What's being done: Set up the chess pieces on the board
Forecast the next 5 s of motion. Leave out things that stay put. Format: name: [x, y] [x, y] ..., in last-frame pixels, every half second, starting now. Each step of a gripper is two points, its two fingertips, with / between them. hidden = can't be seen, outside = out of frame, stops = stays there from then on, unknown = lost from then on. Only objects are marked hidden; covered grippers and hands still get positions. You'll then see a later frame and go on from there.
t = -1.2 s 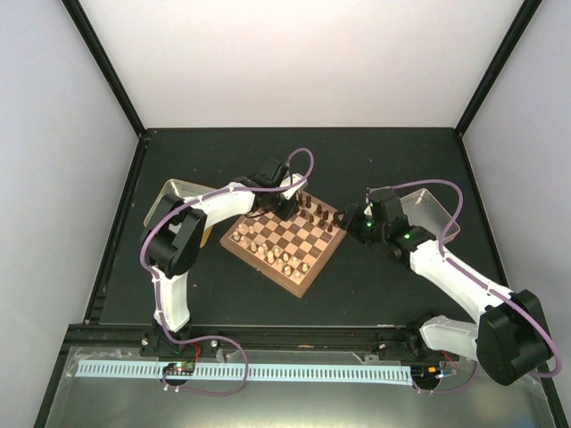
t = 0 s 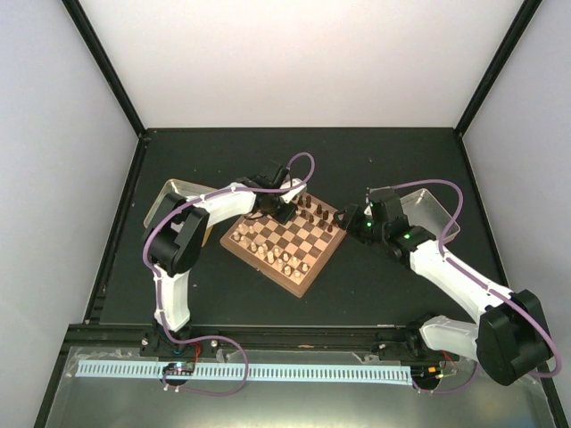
white chess pawn: [296, 213] [296, 213] [296, 213] [296, 213] [296, 213] [296, 218] [301, 219] [303, 220] [291, 219] [277, 217] hidden
robot's left gripper: [290, 213]/[294, 216] [289, 212]/[296, 218] [290, 208]/[297, 215] [292, 210]/[296, 214] [292, 214]/[295, 217] [289, 224]/[292, 226] [296, 218]/[298, 221] [300, 220]/[301, 223] [297, 217]/[301, 223] [242, 166]/[260, 174] [199, 157]/[227, 163]
robot's right gripper: [335, 215]/[346, 222] [335, 215]/[346, 222] [335, 216]/[346, 223] [335, 215]/[346, 223] [335, 216]/[345, 223] [324, 218]/[335, 225] [306, 218]/[315, 225] [304, 218]/[307, 221] [305, 216]/[306, 217] [290, 215]/[292, 215] [259, 232]/[261, 231]

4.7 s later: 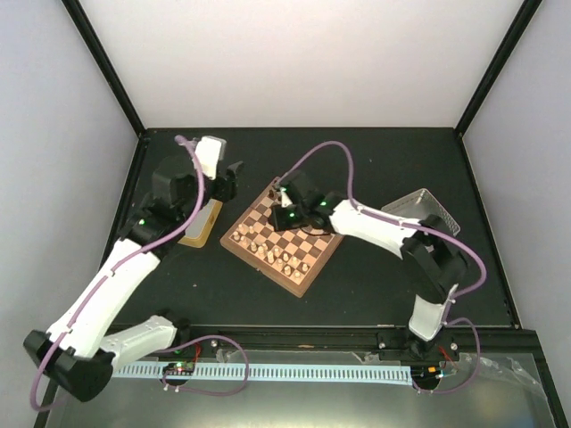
white chess pawn: [269, 212] hidden hidden hidden hidden hidden hidden hidden hidden [242, 227] [242, 227]
robot's left gripper: [217, 157]/[241, 164] [196, 159]/[225, 165] [196, 161]/[225, 167] [196, 162]/[226, 168] [196, 162]/[226, 168] [196, 162]/[226, 168] [194, 162]/[225, 167] [195, 162]/[225, 167] [195, 162]/[226, 167] [191, 162]/[228, 166] [195, 186]/[230, 192]
robot's right gripper: [270, 221]/[272, 221] [258, 233]/[260, 233] [259, 239]/[261, 237] [257, 238]/[261, 236] [252, 236]/[261, 232] [247, 226]/[255, 222] [250, 228]/[253, 226] [249, 229]/[252, 228] [248, 232]/[256, 229] [248, 222]/[260, 218] [296, 212]/[315, 209]

